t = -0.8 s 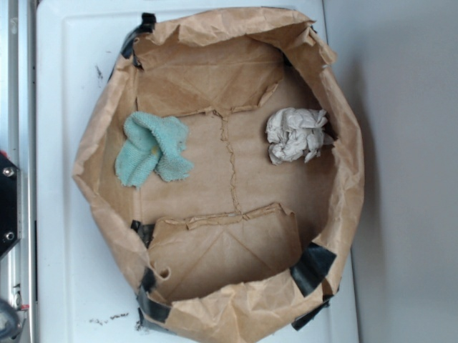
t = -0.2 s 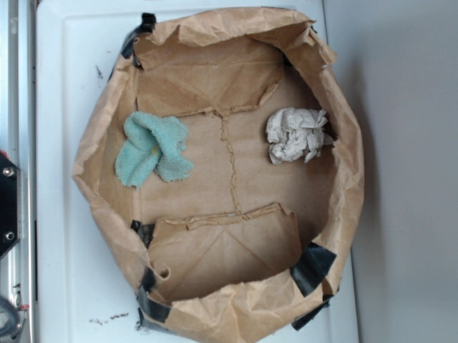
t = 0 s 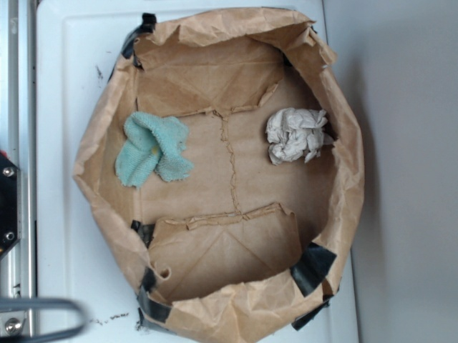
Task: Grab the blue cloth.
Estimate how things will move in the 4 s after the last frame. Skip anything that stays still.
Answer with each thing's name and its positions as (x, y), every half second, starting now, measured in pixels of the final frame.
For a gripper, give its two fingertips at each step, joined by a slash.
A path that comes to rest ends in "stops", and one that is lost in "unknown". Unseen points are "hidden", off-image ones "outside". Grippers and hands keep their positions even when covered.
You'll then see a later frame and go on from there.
light blue cloth: (152, 149) (152, 149) (152, 149) (152, 149) (152, 149) (152, 149) (152, 149) (156, 151) (167, 147)
black robot gripper: outside (161, 140)/(219, 147) (143, 141)/(187, 149) (145, 138)/(174, 144) (160, 112)/(198, 119) (171, 112)/(211, 119) (180, 130)/(211, 137) (187, 138)/(204, 142) (191, 125)/(202, 127)

